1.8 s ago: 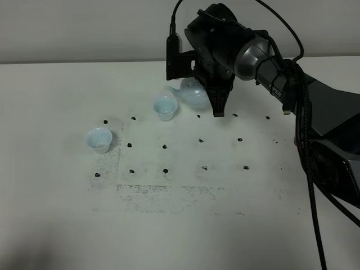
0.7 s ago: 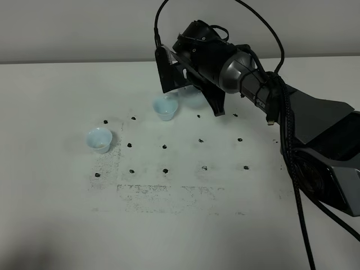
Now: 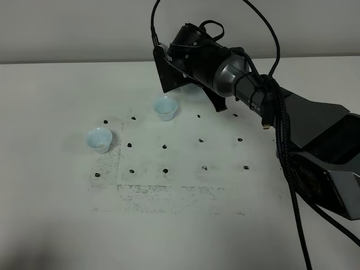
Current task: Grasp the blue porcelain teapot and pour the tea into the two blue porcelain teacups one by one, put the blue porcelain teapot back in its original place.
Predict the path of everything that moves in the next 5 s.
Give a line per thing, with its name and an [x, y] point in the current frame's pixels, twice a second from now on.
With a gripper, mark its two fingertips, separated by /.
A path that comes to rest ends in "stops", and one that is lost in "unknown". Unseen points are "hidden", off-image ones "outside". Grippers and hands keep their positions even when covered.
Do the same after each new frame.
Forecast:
blue porcelain teapot: [191, 80] [190, 77] [184, 79] stops
black robot gripper: [209, 76]/[206, 71] [208, 71]/[205, 65] [201, 73]/[199, 67] [201, 72]/[199, 66] [201, 70]/[198, 65] [199, 68]/[197, 62] [199, 67]/[196, 61] [199, 66]/[196, 61] [199, 66]/[196, 60] [199, 66]/[196, 60] [200, 69]/[197, 64]

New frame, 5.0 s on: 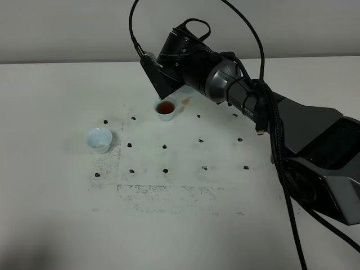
blue porcelain teapot: [183, 77] [196, 62] [208, 46] [208, 52] [205, 64] [197, 63] [152, 65] [116, 87] [108, 91] [109, 100] [106, 97]
black robot gripper: [200, 69]/[197, 64] [211, 63]/[212, 58] [222, 57]/[227, 53] [221, 65]/[227, 61] [217, 78]/[222, 74] [212, 76]/[216, 71] [174, 69]/[174, 63] [136, 85]/[135, 79] [127, 85]/[125, 79] [125, 90]/[122, 85] [122, 87]/[117, 82]

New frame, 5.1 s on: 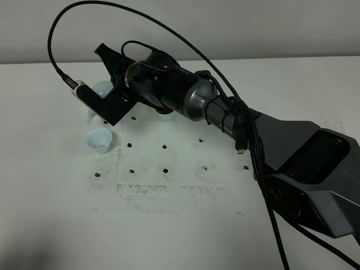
blue porcelain teapot: [106, 97] [107, 100] [104, 98] [104, 98] [100, 93] [100, 93] [106, 103] [99, 98] [94, 93] [90, 91] [90, 91]
black robot gripper: [121, 86]/[116, 81] [121, 88]/[117, 84] [119, 88]/[115, 83] [119, 87]/[114, 83] [116, 84]/[112, 79] [116, 84]/[112, 79] [120, 91]/[115, 86] [112, 85]/[107, 80] [107, 80]/[102, 76] [104, 79]/[99, 74] [104, 79]/[100, 74]

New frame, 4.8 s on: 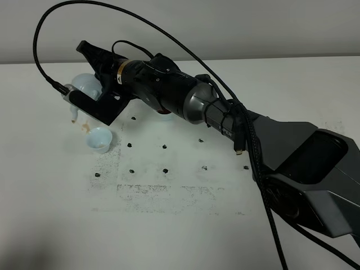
blue porcelain teapot: [87, 89] [93, 93] [99, 97] [104, 98] [103, 94] [98, 88] [97, 88] [99, 88] [101, 89] [103, 90] [104, 92]
black robot gripper: [102, 77]/[97, 73] [107, 80]/[103, 76] [112, 83]/[108, 79] [117, 84]/[112, 80] [115, 80]/[111, 76] [110, 74]/[105, 70] [110, 74]/[105, 70] [111, 75]/[106, 71] [113, 75]/[109, 71] [115, 76]/[111, 72] [117, 78]/[112, 74]

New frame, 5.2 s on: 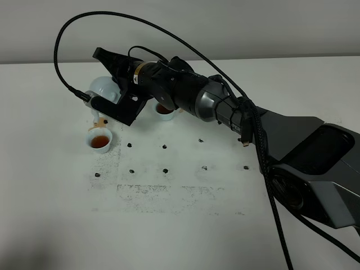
blue porcelain teapot: [105, 92] [109, 99] [111, 66] [142, 51] [152, 112] [140, 142] [137, 149] [145, 141] [202, 121] [245, 137] [253, 138]
black robot gripper: [117, 79]/[112, 75] [122, 85]/[117, 80] [129, 59]/[126, 53] [160, 61]/[163, 56] [166, 129]/[171, 124] [154, 161]/[159, 156] [149, 168]/[154, 164] [158, 160]/[163, 156] [213, 141]/[219, 136] [253, 157]/[259, 154] [260, 160]/[266, 157]

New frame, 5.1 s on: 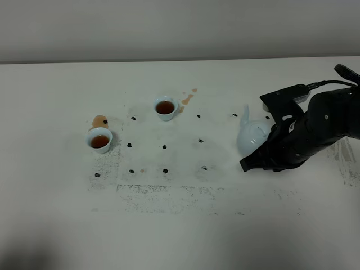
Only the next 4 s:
blue porcelain teapot: [255, 139] [272, 143] [276, 146] [281, 148] [288, 151] stops
black robot gripper: [262, 160]/[268, 157] [278, 165]/[284, 162] [281, 168]/[287, 165] [285, 169]/[292, 167] [292, 173]/[298, 171] [294, 175]/[300, 173] [293, 175]/[301, 172] [292, 173]/[309, 169] [307, 157]/[331, 152]

